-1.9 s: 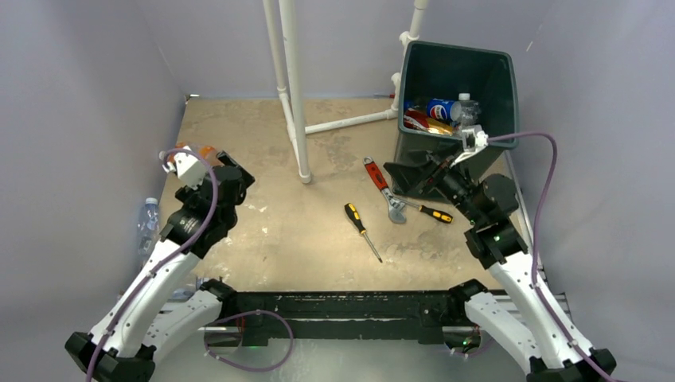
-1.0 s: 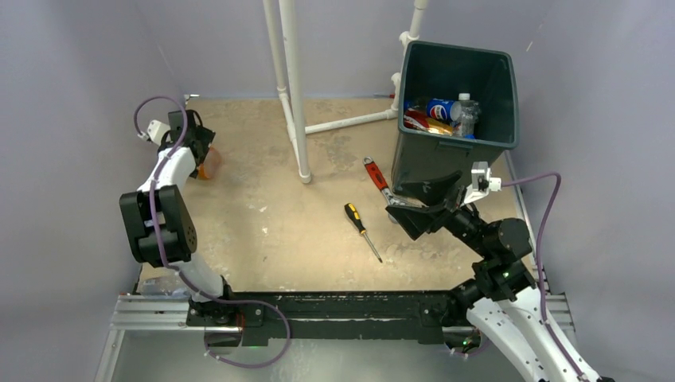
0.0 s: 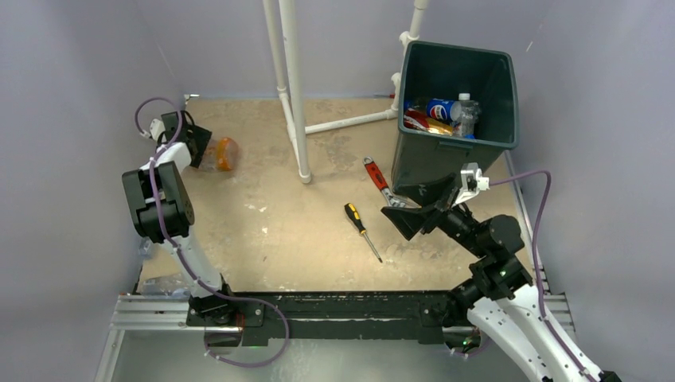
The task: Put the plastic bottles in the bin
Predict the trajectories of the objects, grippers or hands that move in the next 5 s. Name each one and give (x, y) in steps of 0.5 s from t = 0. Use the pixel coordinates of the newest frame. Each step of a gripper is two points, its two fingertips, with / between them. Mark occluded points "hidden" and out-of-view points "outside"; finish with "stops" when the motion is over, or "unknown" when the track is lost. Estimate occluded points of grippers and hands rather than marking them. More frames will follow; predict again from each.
large orange-label bottle: (216, 154) (244, 171) (261, 201) (273, 225) (271, 225) (270, 222) (272, 221) (276, 203) (281, 214) (284, 226) (284, 227)
robot's left gripper: (202, 158)/(209, 139) (229, 172)/(236, 161) (262, 215)/(272, 205) (239, 212)/(261, 194) (231, 232)/(251, 209) (230, 229)/(245, 205) (240, 219)/(247, 206) (247, 202)/(247, 202) (239, 213)/(246, 203) (238, 220)/(252, 200) (233, 206)/(251, 186)
robot's right gripper: (382, 206)/(397, 186) (381, 203)/(395, 184) (375, 205)/(389, 186) (327, 235)/(344, 217) (295, 235)/(319, 218) (291, 213)/(316, 201) (288, 215)/(310, 204) (295, 223)/(316, 210) (299, 217)/(320, 200) (301, 220)/(323, 203) (302, 221)/(324, 206)

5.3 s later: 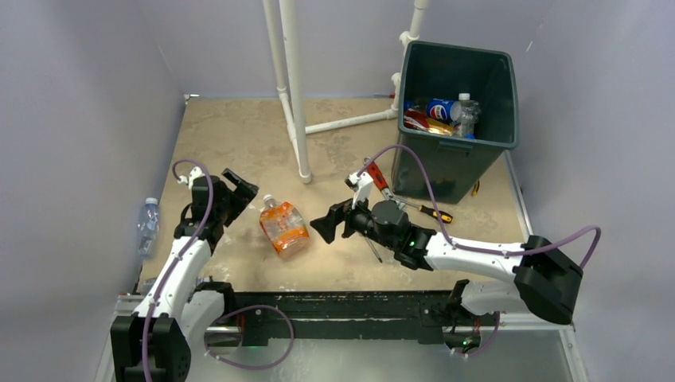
large orange-label bottle: (284, 227) (284, 227) (284, 227) (283, 228) (282, 231) (282, 230) (280, 221) (276, 216) (270, 212) (271, 199) (277, 187)
robot's left gripper: (238, 207)/(255, 188) (233, 197)/(252, 178) (237, 199)/(259, 181) (257, 203)/(277, 190) (265, 207)/(273, 201) (265, 203)/(272, 198) (261, 188)/(268, 184) (256, 169)/(262, 167) (237, 169)/(244, 168) (243, 152)/(250, 153) (254, 135)/(260, 141)
robot's right gripper: (311, 222)/(333, 207) (310, 220)/(333, 206) (307, 224)/(330, 212) (301, 225)/(324, 213) (301, 225)/(324, 212) (302, 222)/(324, 209) (303, 218)/(323, 201) (299, 223)/(315, 204) (291, 211)/(303, 188) (289, 214)/(303, 188) (295, 207)/(310, 177)

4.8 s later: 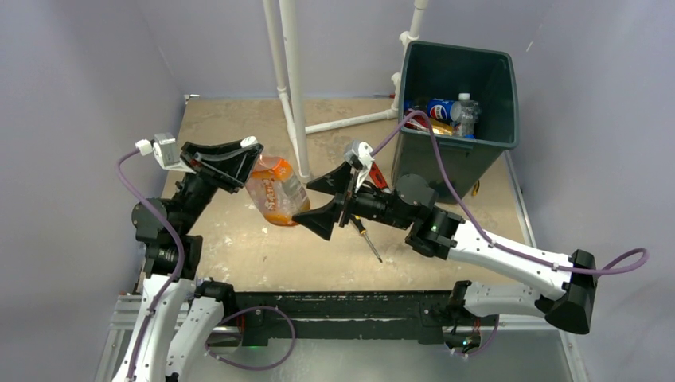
large orange-label bottle: (276, 188) (279, 187) (285, 185) (300, 182) (334, 174) (381, 159) (432, 101) (445, 67) (473, 36) (487, 54) (446, 78)
robot's left gripper: (253, 139)/(259, 143) (258, 133)/(263, 139) (260, 133)/(264, 140) (255, 125)/(269, 141) (257, 124)/(267, 146) (272, 142)/(278, 160) (279, 157)/(288, 167) (279, 160)/(288, 170) (276, 166)/(285, 176) (276, 174)/(288, 182) (274, 176)/(288, 182)
robot's right gripper: (293, 215)/(306, 184) (287, 189)/(307, 162) (267, 186)/(286, 163) (274, 179)/(282, 170) (348, 174)/(355, 163) (371, 157)/(379, 148) (424, 97)/(437, 92) (439, 56)/(457, 56) (475, 20)/(493, 25) (490, 47)/(503, 53) (461, 55)/(494, 72)

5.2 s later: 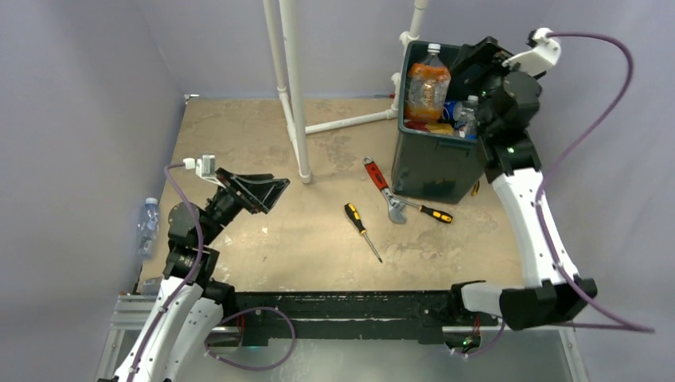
robot's left gripper: (273, 174)/(287, 179) (252, 170)/(271, 164) (206, 207)/(230, 182) (178, 235)/(200, 205) (203, 240)/(220, 210) (182, 249)/(198, 217) (166, 270)/(173, 238) (168, 279)/(173, 249) (171, 287)/(175, 257) (175, 289)/(179, 264) (177, 288)/(178, 259)
robot's right gripper: (466, 45)/(499, 63) (416, 91)/(444, 81) (347, 191)/(362, 167) (322, 240)/(332, 216) (332, 254)/(345, 232) (328, 250)/(342, 229) (321, 248)/(334, 227) (329, 249)/(339, 225) stops

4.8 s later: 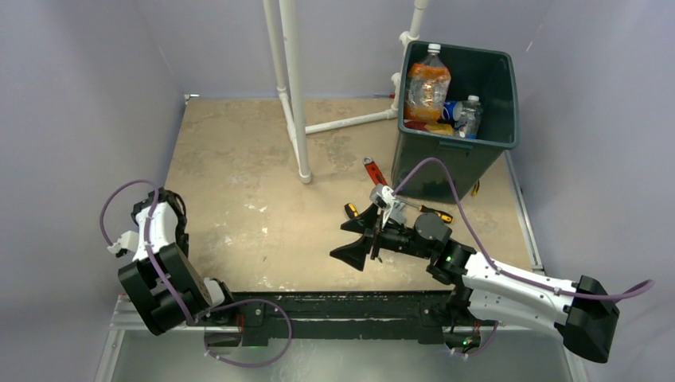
small clear bottle with white cap: hidden (148, 224) (148, 223) (148, 221) (148, 219) hidden hidden hidden hidden hidden (201, 156)
robot's left gripper: (177, 289)/(179, 262) (181, 287)/(180, 257) (181, 272)/(185, 244) (200, 250)/(210, 222) (158, 217)/(180, 190) (150, 218)/(181, 208) (144, 231)/(170, 226) (147, 230)/(166, 227) (148, 233)/(156, 231) (155, 224)/(157, 224) (202, 158)/(204, 157)

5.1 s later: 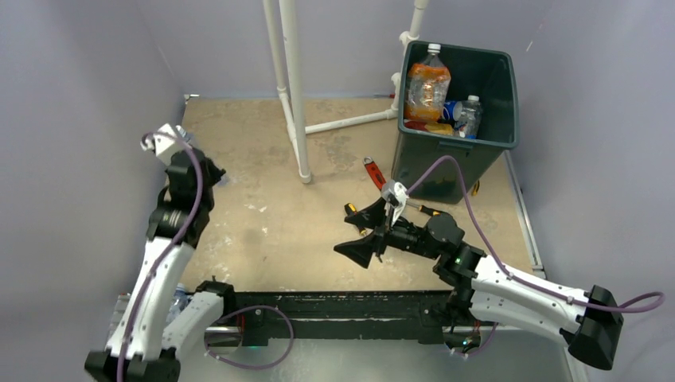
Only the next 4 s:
small clear bottle with white cap: (201, 156) (237, 157) (275, 152) (278, 155) (287, 158) (425, 85) hidden hidden hidden
robot's left gripper: (207, 161)/(208, 160) (242, 166)/(243, 166) (277, 162)/(278, 163) (279, 164)/(280, 165) (266, 157)/(288, 175) (224, 150)/(255, 151) (219, 164)/(247, 157) (191, 191)/(220, 171) (174, 220)/(201, 190)
robot's right gripper: (334, 246)/(344, 219) (300, 209)/(314, 180) (267, 137)/(297, 113) (258, 137)/(281, 119) (272, 134)/(280, 128) (420, 54)/(435, 53) (506, 20)/(521, 27) (468, 61)/(503, 78) (406, 97)/(439, 91)

